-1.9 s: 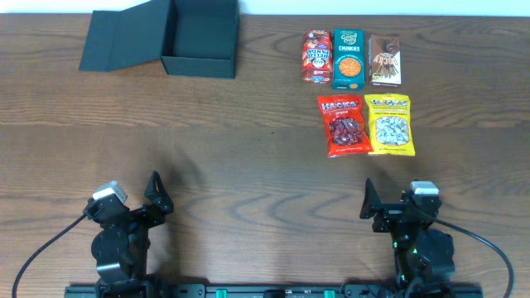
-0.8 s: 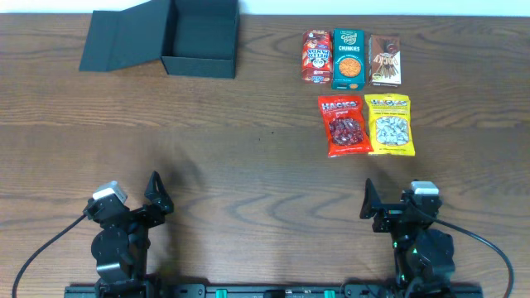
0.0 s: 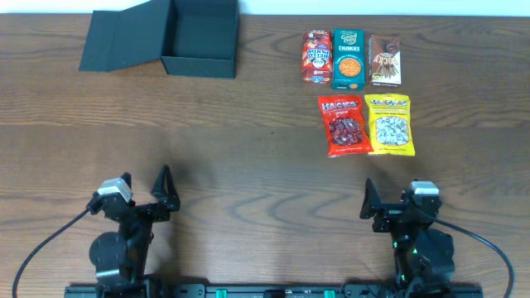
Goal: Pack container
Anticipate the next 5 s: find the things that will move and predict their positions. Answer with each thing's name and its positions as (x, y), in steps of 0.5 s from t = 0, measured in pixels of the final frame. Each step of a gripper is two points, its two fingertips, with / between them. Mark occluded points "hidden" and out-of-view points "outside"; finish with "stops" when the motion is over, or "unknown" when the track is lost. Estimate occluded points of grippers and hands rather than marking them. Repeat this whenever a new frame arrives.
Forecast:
dark green box with hinged lid: (164, 38) (164, 38) (164, 38) (164, 38) (164, 38) (164, 38) (164, 38) (171, 43) (186, 58) (201, 73) (214, 83)
robot's left gripper: (129, 172)/(166, 165) (136, 145)/(171, 137) (175, 56)/(213, 56) (192, 50)/(225, 52) (209, 41)/(242, 46) (216, 53)/(244, 59) (228, 55)/(232, 56) (227, 68)/(227, 68) (213, 114)/(214, 114) (226, 139)/(227, 140) (238, 143)/(238, 144)

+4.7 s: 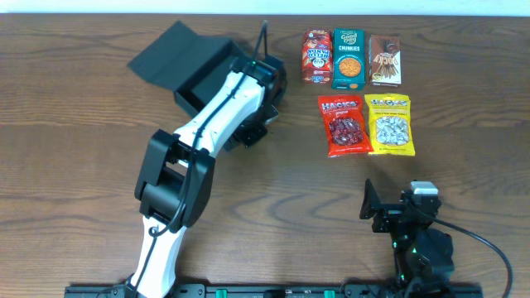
dark green box with hinged lid: (207, 79) (218, 86) (228, 92) (232, 96) (236, 99) (236, 99) (236, 99) (235, 99) (237, 95) stops
robot's left gripper: (235, 142)/(236, 143) (240, 144)/(240, 145) (241, 155)/(241, 156) (244, 163)/(246, 166) (246, 129)/(262, 146) (178, 109)/(198, 101) (207, 129)/(216, 125) (199, 119)/(200, 118) (197, 101)/(199, 101) (199, 107)/(200, 107) (198, 111)/(203, 110)

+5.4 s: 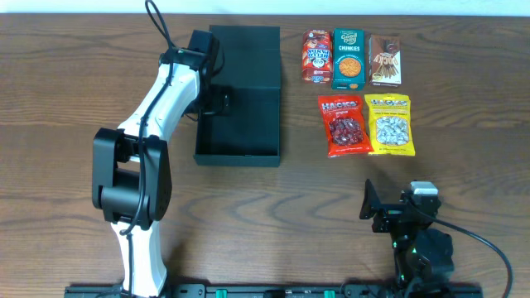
teal Chunkies cookie box: (349, 59) (349, 59) (349, 59) (349, 59) (349, 59) (349, 59) (349, 59) (349, 59) (349, 59) (349, 58) (353, 40)
robot's left gripper: (183, 112)/(219, 110) (160, 74)/(206, 70) (153, 85)/(200, 81) (153, 81)/(201, 77) (145, 79)/(194, 75) (143, 81)/(192, 77) stops
robot's right gripper: (368, 180)/(412, 180) (368, 180)/(412, 180) (348, 181)/(366, 184) (351, 155)/(375, 157) (338, 73)/(377, 73) (334, 31)/(372, 29) (329, 52)/(364, 51) (332, 55)/(367, 54) (332, 61)/(365, 60) (338, 59)/(361, 59) (342, 39)/(364, 39)

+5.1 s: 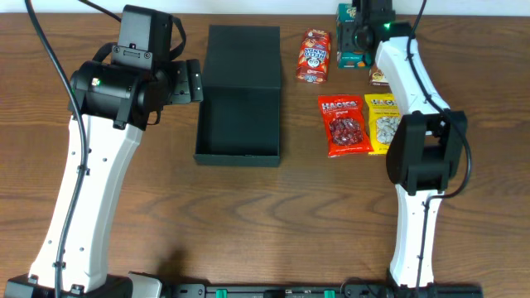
teal Chunkies cookie box: (354, 36) (298, 61) (257, 87) (241, 116) (237, 124) (237, 124) (224, 126) (220, 126) stops
robot's left gripper: (141, 83)/(190, 79) (82, 87)/(133, 76) (35, 113)/(84, 90) (38, 112)/(86, 90) (41, 112)/(88, 90) (41, 113)/(89, 91) (42, 113)/(90, 91) (46, 116)/(93, 93) (80, 138)/(121, 118) (123, 94)/(163, 83) (131, 85)/(174, 78)
robot's right gripper: (342, 36)/(365, 36) (292, 47)/(317, 42) (230, 98)/(254, 92) (210, 109)/(242, 105) (235, 107)/(243, 106) (260, 121)/(260, 121) (243, 135)/(243, 135) (252, 128)/(252, 128) (337, 31)/(340, 31) (375, 29)/(413, 27) (367, 46)/(402, 43)

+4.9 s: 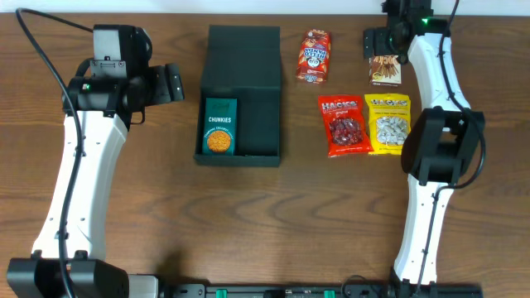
brown Pocky box: (385, 60) (385, 60) (385, 60) (385, 60) (382, 59) (354, 44) (290, 67) (258, 112) (259, 131) stops
robot's left gripper: (133, 87)/(176, 80) (127, 72)/(171, 68) (131, 73)/(173, 68) (131, 73)/(173, 68) (131, 73)/(173, 68) (131, 73)/(173, 67) (119, 68)/(163, 62) (89, 68)/(132, 57) stops
robot's right gripper: (366, 45)/(402, 42) (367, 52)/(403, 52) (370, 60)/(405, 59) (368, 65)/(402, 66) (372, 64)/(396, 67) (342, 54)/(368, 53) (270, 76)/(297, 74) (244, 120)/(269, 118) (241, 126)/(278, 127) (278, 14)/(321, 21) (309, 39)/(344, 48)

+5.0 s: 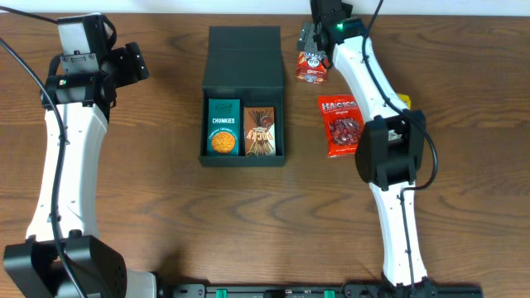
red Hello Panda box: (313, 56) (313, 56) (313, 56) (313, 47) (309, 67) (312, 65) (312, 66) (289, 70) (265, 73) (234, 110) (233, 111)
robot's right gripper: (309, 39)/(344, 48) (298, 48)/(332, 56) (297, 59)/(330, 64) (301, 55)/(327, 58) (291, 35)/(324, 39) (300, 67)/(335, 73) (300, 65)/(324, 70) (304, 52)/(326, 56) (249, 78)/(273, 78) (217, 117)/(243, 111) (216, 114)/(244, 113)

